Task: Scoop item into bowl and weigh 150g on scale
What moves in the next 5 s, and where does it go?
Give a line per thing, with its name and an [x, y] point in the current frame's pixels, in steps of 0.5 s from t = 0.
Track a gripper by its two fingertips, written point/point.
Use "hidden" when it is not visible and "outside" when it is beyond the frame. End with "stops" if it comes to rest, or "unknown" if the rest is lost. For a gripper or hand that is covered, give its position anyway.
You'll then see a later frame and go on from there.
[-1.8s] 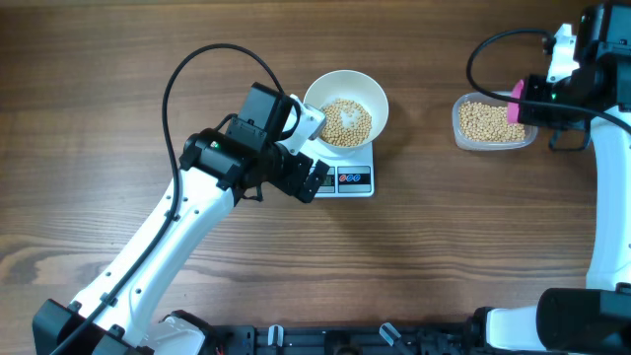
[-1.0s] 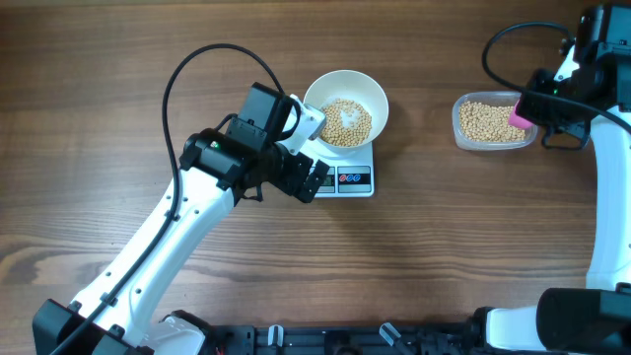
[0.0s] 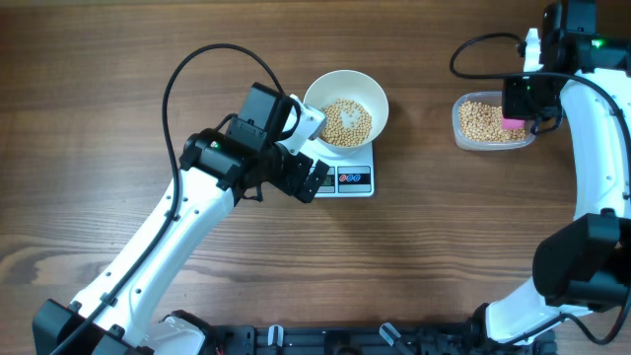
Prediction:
pink plastic scoop: [515, 114] [511, 116] [500, 119] [488, 119] [489, 117] [493, 117] [498, 119] [502, 116] [500, 100] [475, 86] [424, 91]
robot's right gripper: [520, 110]/[520, 110] [515, 112]/[516, 112] [495, 115]/[495, 115] [481, 120]/[481, 120] [486, 120]/[487, 120] [502, 118]/[502, 118] [517, 123]/[518, 123] [526, 130]/[526, 130] [536, 114]/[536, 114] [489, 86]/[489, 86] [428, 80]/[428, 80]

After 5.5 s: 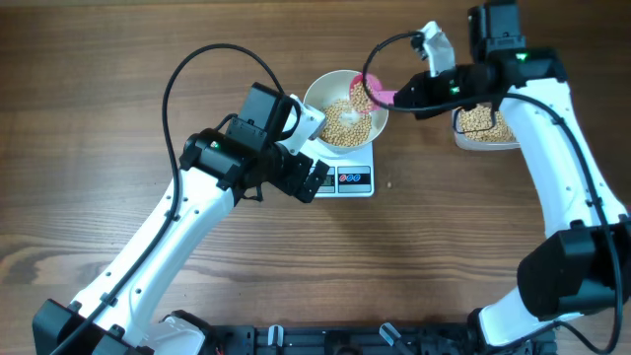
pink plastic scoop: [373, 95] [371, 97] [368, 86] [359, 92] [359, 95] [376, 80] [454, 60] [501, 69] [505, 95] [508, 121] [498, 124]
robot's right gripper: [397, 100]/[397, 100] [387, 101]/[388, 101] [384, 91]/[385, 90] [380, 99]/[381, 99] [378, 102]/[378, 101] [382, 100]/[383, 100] [489, 61]/[490, 61] [542, 93]/[542, 93] [503, 109]/[504, 109] [510, 123]/[510, 123] [498, 125]/[499, 125]

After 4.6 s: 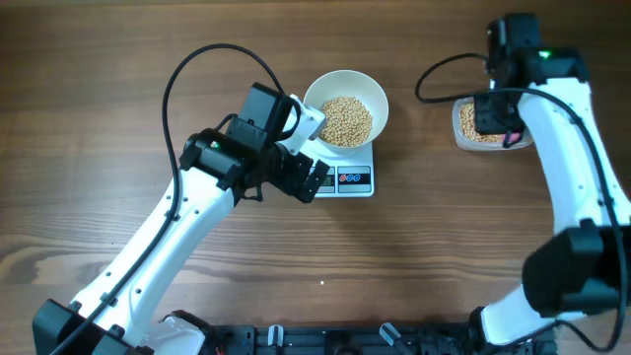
pink plastic scoop: [509, 126] [495, 124] [482, 122] [483, 119] [487, 120] [490, 121] [495, 121] [503, 119] [498, 97] [441, 65] [381, 58]
robot's right gripper: [505, 124]/[505, 124] [496, 125]/[496, 124] [472, 122]/[472, 122] [478, 121]/[478, 121] [491, 121]/[492, 121] [502, 125]/[502, 125] [514, 125]/[514, 125] [527, 129]/[527, 130] [536, 109]/[536, 109] [465, 79]/[465, 79] [399, 76]/[399, 76]

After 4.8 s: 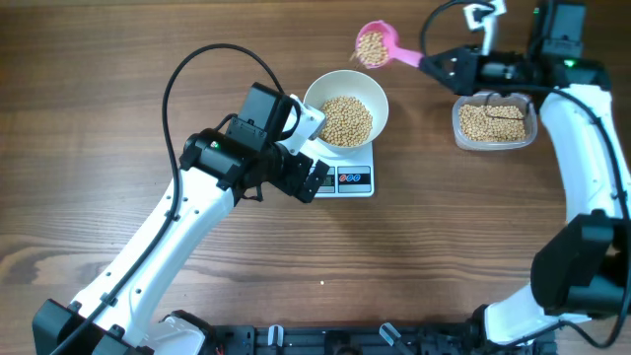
pink plastic scoop: [385, 48] [375, 73] [367, 84] [372, 74] [362, 89] [373, 87] [430, 69] [487, 51] hidden hidden hidden
robot's right gripper: [421, 65]/[421, 65] [397, 87]/[398, 87] [383, 95]/[383, 95] [391, 87]/[391, 87] [380, 102]/[381, 102] [380, 101]/[381, 100] [391, 92]/[391, 92] [492, 66]/[492, 66] [516, 102]/[517, 102] [511, 124]/[512, 124] [517, 125]/[517, 125]

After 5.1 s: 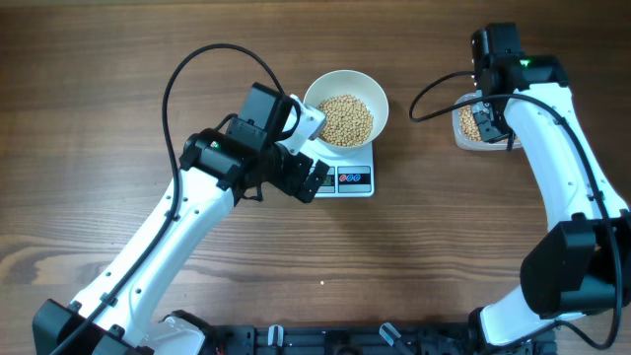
pink plastic scoop: hidden [506, 128] hidden hidden [490, 131] [486, 131] [486, 127] [489, 124] stops
robot's right gripper: [517, 125]/[517, 124] [507, 126]/[507, 125] [506, 124]/[506, 123] [505, 127]/[505, 126] [479, 133]/[479, 133] [465, 138]/[466, 137] [471, 135]/[471, 135] [481, 130]/[481, 130] [488, 130]/[489, 130] [495, 135]/[495, 135] [510, 136]/[510, 136]

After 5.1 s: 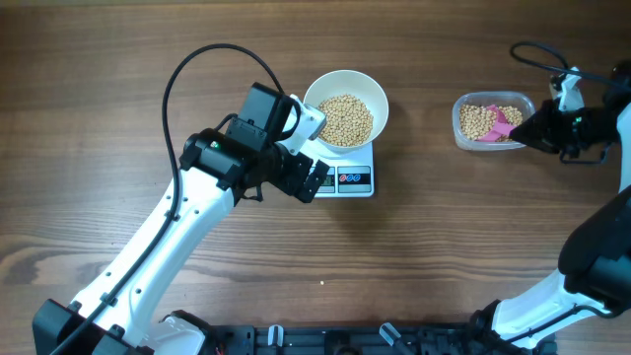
pink plastic scoop: [494, 124] [495, 122] [502, 116] [501, 103] [483, 80] [432, 73] [359, 77] [367, 75] [363, 80] [366, 87] [363, 90]
robot's right gripper: [511, 136]/[512, 136] [512, 135]/[513, 135] [524, 129]/[524, 129] [536, 126]/[537, 126] [535, 104]/[535, 104] [436, 76]/[436, 76] [387, 90]/[388, 90] [389, 88]/[390, 87] [386, 95]/[387, 95] [388, 101]/[388, 101] [385, 102]/[386, 102]

